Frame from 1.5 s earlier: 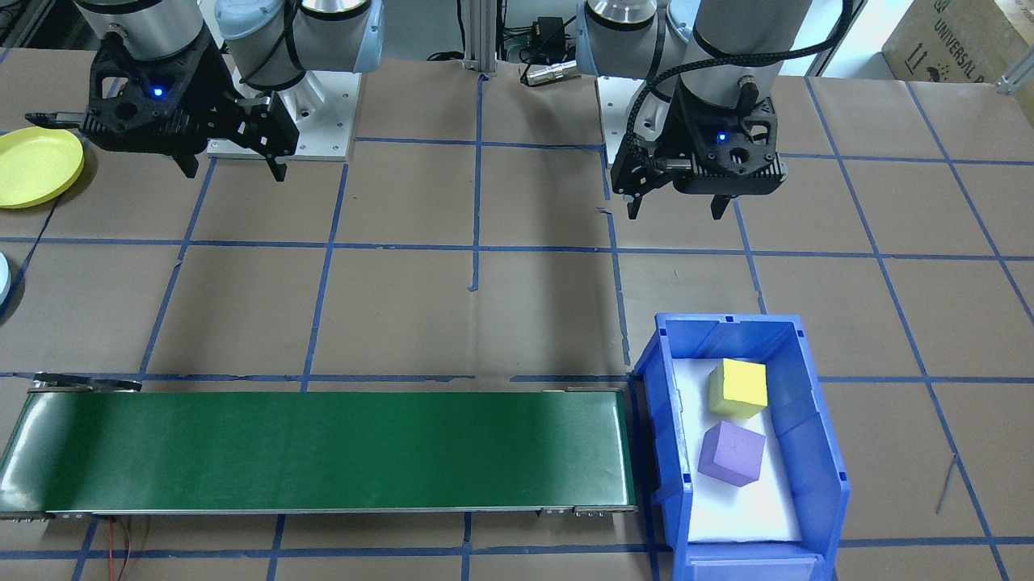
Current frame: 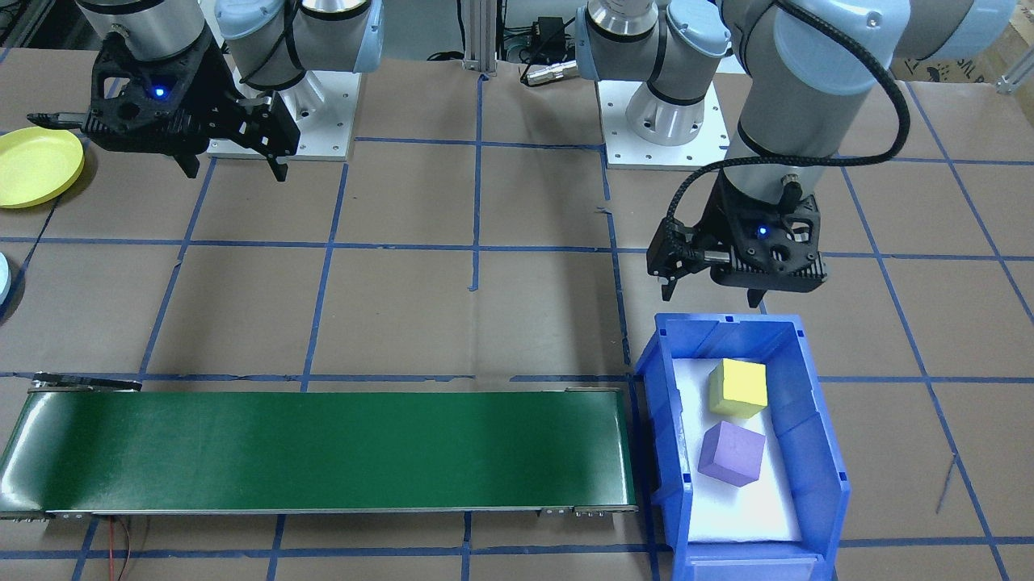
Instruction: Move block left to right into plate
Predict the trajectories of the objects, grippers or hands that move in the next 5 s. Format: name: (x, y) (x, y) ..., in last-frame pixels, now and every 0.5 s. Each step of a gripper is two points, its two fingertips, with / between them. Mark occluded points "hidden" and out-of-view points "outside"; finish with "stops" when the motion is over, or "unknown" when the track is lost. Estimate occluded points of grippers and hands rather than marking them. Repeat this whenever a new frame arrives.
purple cube: (732, 454) (732, 454) (732, 454) (732, 454) (732, 454) (732, 454) (732, 454) (731, 453) (729, 452) (711, 442) (684, 428)
right gripper: (666, 300)/(755, 307) (694, 348)/(777, 360) (722, 397)/(800, 414) (739, 434)/(812, 456) (721, 436)/(787, 460) (703, 437)/(763, 463) (700, 439)/(761, 464) (702, 440)/(759, 464) (705, 442)/(756, 462) (688, 430)/(738, 446) (662, 413)/(714, 424)

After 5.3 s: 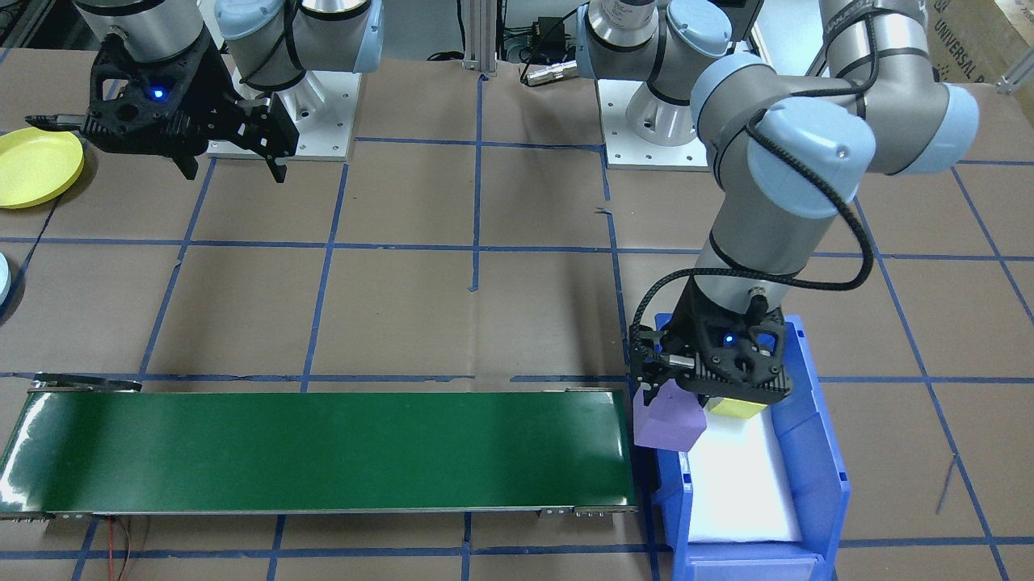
purple cube: (669, 420) (605, 450) (574, 456) (548, 456) (523, 456) (498, 455) (470, 456) (444, 457) (419, 457) (393, 457) (367, 457)
left gripper: (191, 178)/(281, 181) (191, 178)/(281, 181) (188, 178)/(277, 181) (158, 196)/(247, 200) (103, 234)/(191, 238) (48, 271)/(136, 276) (44, 324)/(128, 324) (44, 364)/(126, 359) (49, 381)/(131, 371) (37, 396)/(118, 385) (26, 411)/(105, 400)
right gripper: (648, 403)/(701, 412) (584, 435)/(633, 445) (563, 435)/(630, 447) (589, 421)/(665, 435) (654, 397)/(728, 414) (719, 373)/(790, 394) (712, 380)/(779, 400) (709, 385)/(771, 403) stops

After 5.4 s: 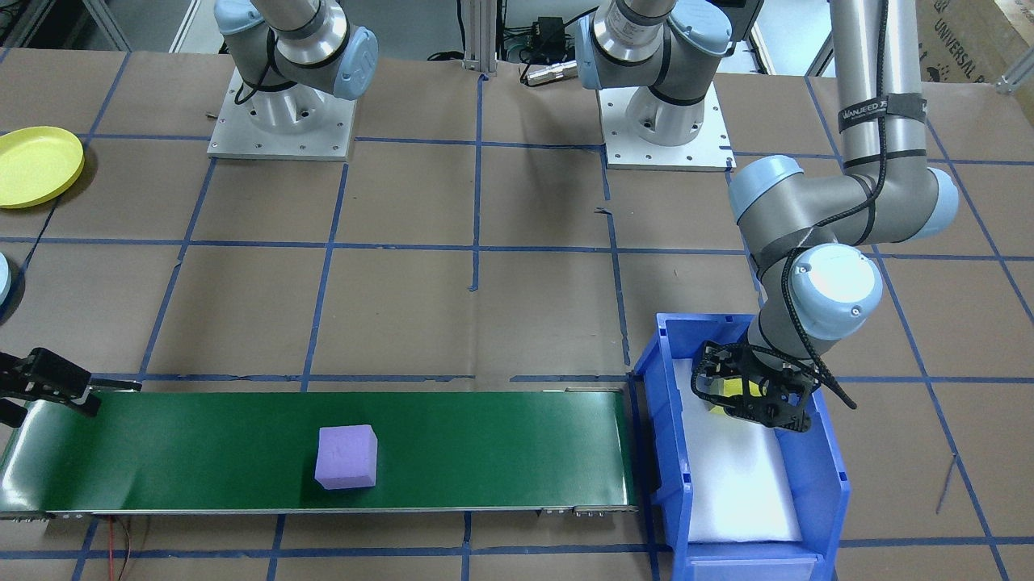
purple cube: (346, 457) (320, 457) (295, 457) (268, 457) (242, 457) (215, 457) (189, 457) (161, 457) (133, 457) (102, 457) (66, 457)
yellow cube: (738, 389) (751, 382) (763, 374) (700, 370) (616, 367) (594, 391) (583, 420) (561, 430) (539, 439) (514, 444) (486, 444)
left gripper: (16, 423)/(94, 412) (13, 435)/(90, 421) (9, 448)/(86, 430) (13, 450)/(90, 432) (18, 450)/(95, 432) (29, 452)/(102, 437) (41, 455)/(111, 442) (50, 456)/(118, 445) (58, 458)/(125, 447) (53, 456)/(119, 448) (26, 449)/(94, 446)
right gripper: (709, 386)/(763, 402) (725, 374)/(777, 387) (741, 362)/(792, 371) (679, 357)/(731, 364) (595, 353)/(648, 359) (573, 378)/(625, 385) (562, 408)/(614, 416) (563, 398)/(626, 408) (566, 382)/(641, 395) (582, 345)/(665, 358) (619, 275)/(705, 284)

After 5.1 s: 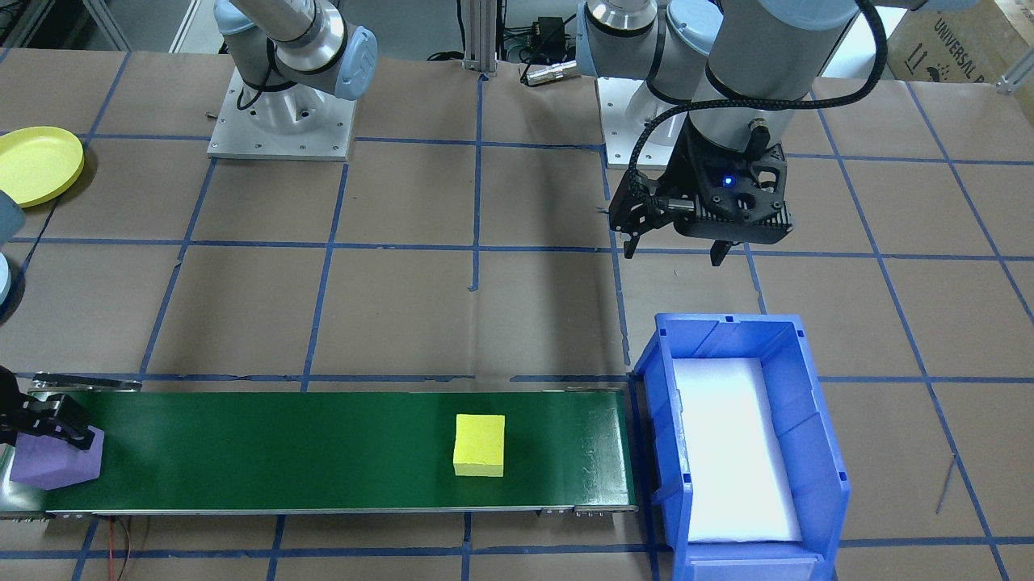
yellow cube: (478, 444) (452, 445) (426, 445) (399, 445) (373, 445) (346, 445) (319, 445) (292, 445) (264, 446) (237, 447) (209, 448)
left gripper: (19, 447)/(87, 445) outside outside outside outside outside outside (61, 408)/(131, 403) (88, 417)/(156, 413) (122, 428)/(188, 425) (156, 439)/(219, 437)
right gripper: (628, 257)/(716, 265) (642, 221)/(728, 226) (651, 198)/(737, 201) stops

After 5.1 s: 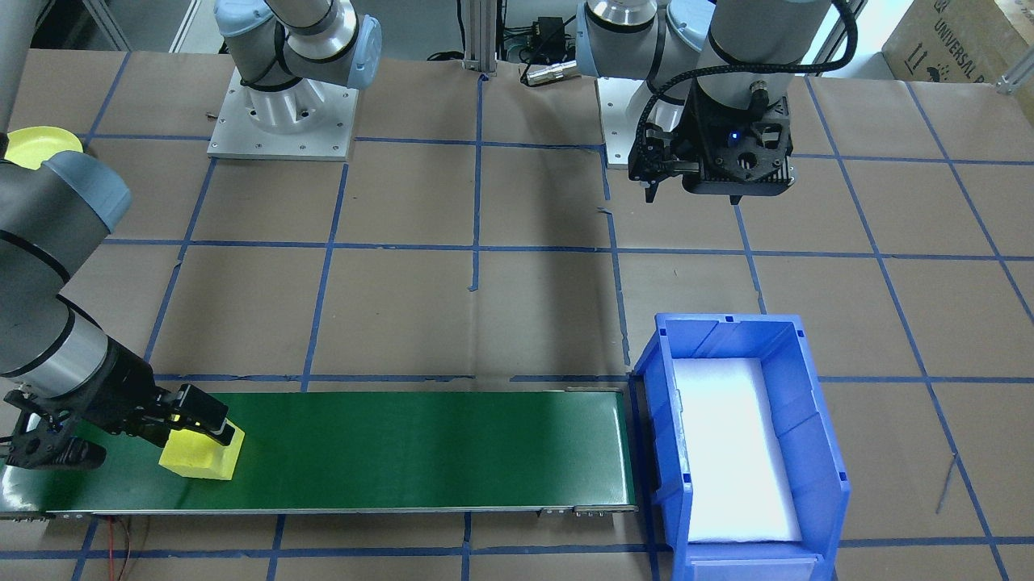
yellow cube: (202, 449) (138, 434) (74, 420) (34, 367) (19, 275) (3, 184) (20, 171) (37, 158) stops
left gripper: (165, 442)/(228, 441) (100, 430)/(162, 428) (35, 418)/(96, 416) (3, 366)/(53, 364) (1, 275)/(34, 273) (0, 184)/(15, 182) (0, 172)/(20, 166) (0, 159)/(26, 149) (0, 143)/(36, 135) (0, 126)/(46, 122) (0, 109)/(57, 108)

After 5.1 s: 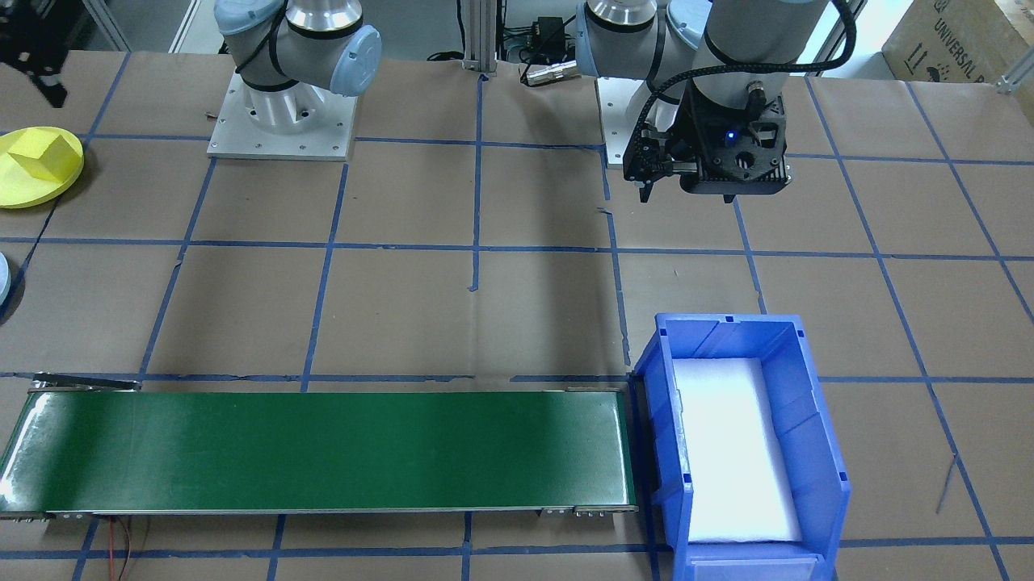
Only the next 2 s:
left gripper: (0, 105)/(60, 105) (80, 135)/(154, 135) (160, 166)/(249, 164) (210, 187)/(304, 184) (221, 195)/(313, 189)

